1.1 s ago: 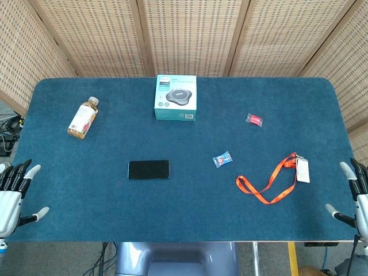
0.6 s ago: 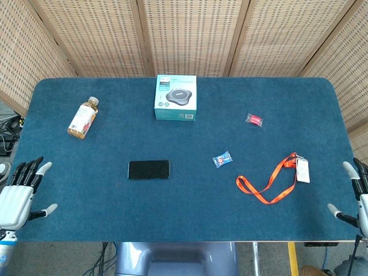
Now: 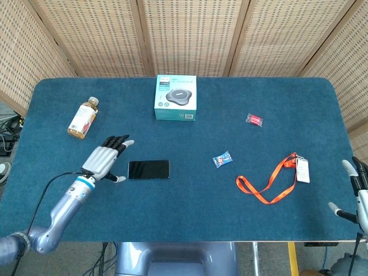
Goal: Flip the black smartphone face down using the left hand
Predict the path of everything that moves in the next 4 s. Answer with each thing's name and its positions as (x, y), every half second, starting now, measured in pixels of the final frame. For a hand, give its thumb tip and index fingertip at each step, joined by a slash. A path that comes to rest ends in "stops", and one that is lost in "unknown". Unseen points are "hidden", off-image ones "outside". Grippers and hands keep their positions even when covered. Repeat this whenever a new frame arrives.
black smartphone with teal back: (149, 170) (149, 170) (149, 170) (149, 170) (148, 171) (158, 167) (168, 165) (158, 168) (144, 172)
left robot hand: (125, 178)/(133, 141) (154, 178)/(162, 153) (161, 182)/(167, 158) (161, 182)/(167, 159) (161, 182)/(166, 160) (170, 178)/(174, 155) (173, 175)/(175, 150) (154, 176)/(155, 151) (128, 175)/(124, 144)

